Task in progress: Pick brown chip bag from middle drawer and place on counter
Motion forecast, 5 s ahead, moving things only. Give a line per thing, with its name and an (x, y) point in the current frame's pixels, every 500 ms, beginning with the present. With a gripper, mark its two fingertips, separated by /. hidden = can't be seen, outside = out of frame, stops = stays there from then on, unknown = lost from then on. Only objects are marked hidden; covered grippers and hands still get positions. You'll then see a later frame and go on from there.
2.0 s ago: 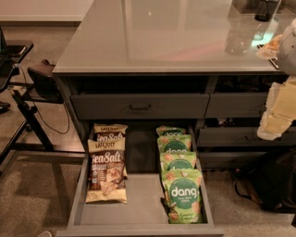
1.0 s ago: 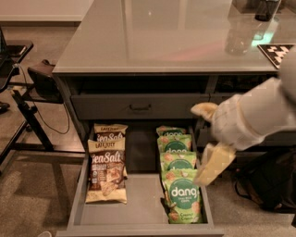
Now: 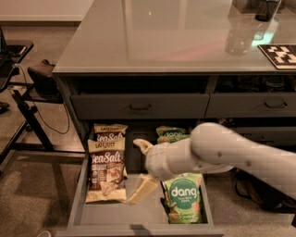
robot gripper with yellow fingers: (129, 202)/(135, 142) (112, 209)/(118, 154) (99, 211)/(107, 162) (98, 206)/(106, 161) (96, 200)/(104, 161) (98, 197)/(108, 156) (105, 189)/(117, 148) (113, 181)/(127, 141) (116, 178)/(131, 143) (114, 178)/(129, 147) (107, 178)/(122, 149)

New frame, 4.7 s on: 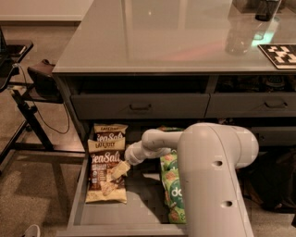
brown Sea Salt chip bag: (107, 171) (104, 172) (103, 175) (101, 180) (103, 182) (103, 182) (103, 182) (103, 182) (102, 183) (102, 185) (102, 187)
brown Sea Salt chip bag: (110, 152) (109, 151) (108, 152) (109, 154) (109, 155) (109, 155) (109, 155) (109, 155) (108, 155) (107, 156) (106, 157)
robot gripper with yellow fingers: (112, 177)/(127, 148) (105, 178)/(120, 149) (99, 182)/(115, 152) (95, 186)/(111, 156) (96, 186)/(113, 157) (101, 185)/(117, 158) (102, 185)/(119, 160) (100, 185)/(117, 161) (101, 182)/(114, 164) (104, 178)/(112, 167) (106, 174)/(110, 170)

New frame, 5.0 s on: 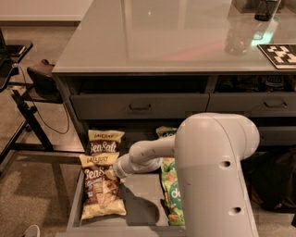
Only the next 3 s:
brown Sea Salt chip bag: (102, 187) (105, 182) (108, 177) (106, 178) (107, 177) (117, 176) (124, 172)
brown Sea Salt chip bag: (106, 157) (105, 155) (119, 162) stops
robot gripper with yellow fingers: (106, 174)/(110, 170) (108, 172)/(111, 167) (111, 170)/(114, 164) (110, 168)/(113, 163) (112, 166)/(115, 162) (119, 169)/(122, 163) (128, 169)/(131, 163)

